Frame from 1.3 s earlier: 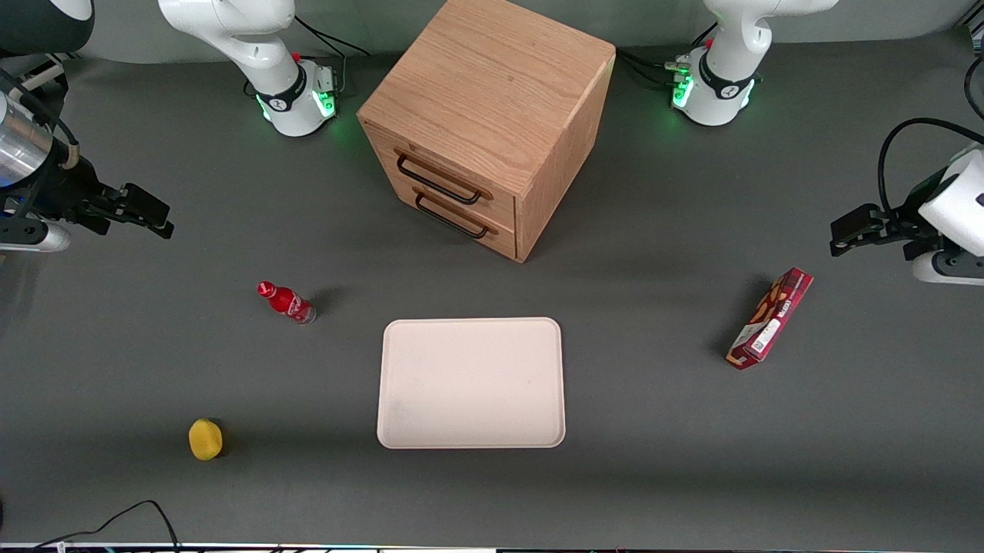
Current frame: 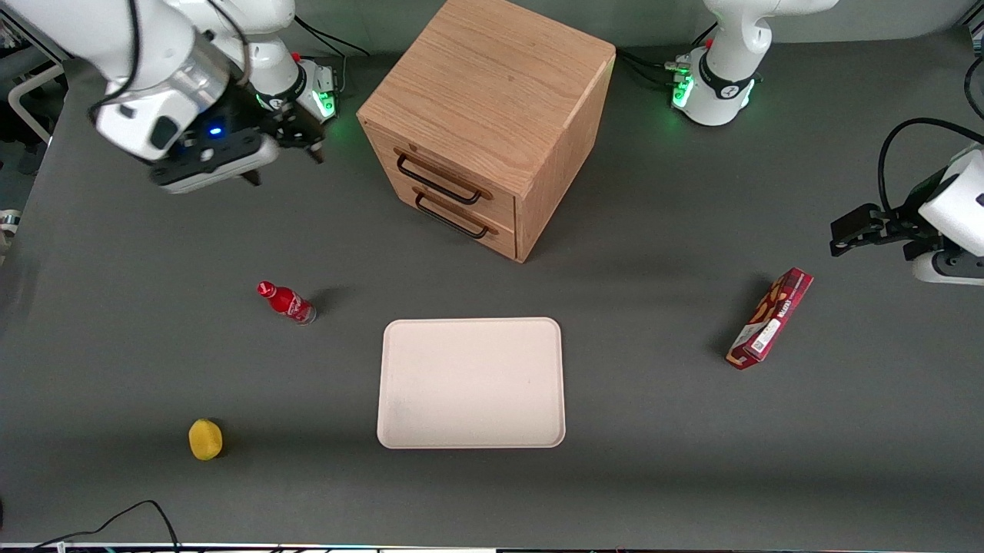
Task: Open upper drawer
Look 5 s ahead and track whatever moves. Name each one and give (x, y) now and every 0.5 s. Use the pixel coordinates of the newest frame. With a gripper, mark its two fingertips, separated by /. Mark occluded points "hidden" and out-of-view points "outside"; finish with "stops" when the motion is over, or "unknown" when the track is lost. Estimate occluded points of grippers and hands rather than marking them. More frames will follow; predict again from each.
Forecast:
wooden upper drawer with black handle: (475, 121) (475, 121) (475, 121) (475, 121) (475, 121) (475, 121) (469, 131) (450, 159) (434, 183) (420, 205) (407, 224)
gripper: (263, 180)/(321, 158) (335, 196)/(367, 147) (384, 216)/(402, 168) (408, 211)/(427, 167) (412, 212)/(432, 171) (413, 219)/(434, 178) (413, 228)/(434, 187) (388, 269)/(411, 228) (366, 300)/(389, 259) (348, 317)/(371, 275) (325, 333)/(348, 290)

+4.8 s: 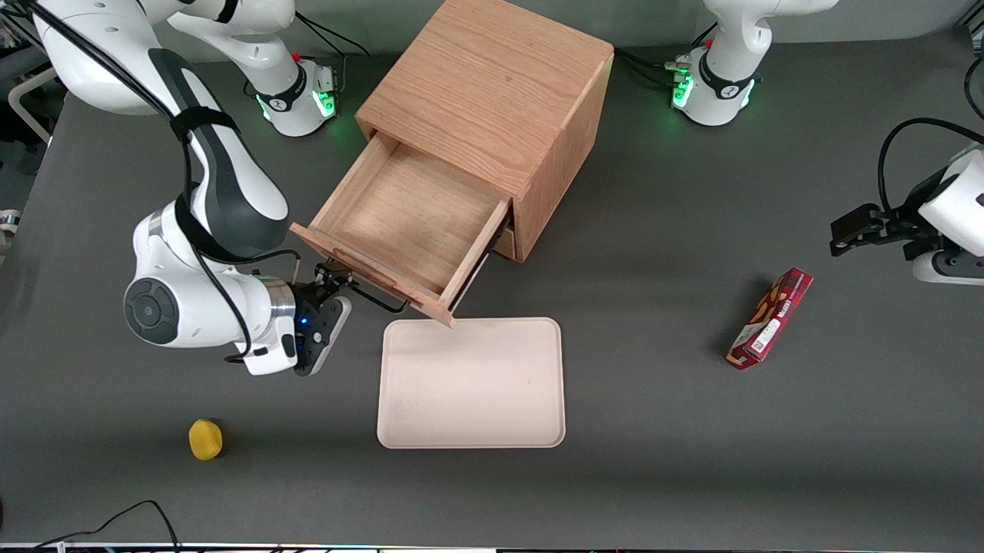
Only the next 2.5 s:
gripper: (331, 328)/(354, 285) (321, 342)/(344, 299) (322, 349)/(345, 305) (299, 339)/(325, 292) (222, 264)/(276, 234) (139, 222)/(202, 214)

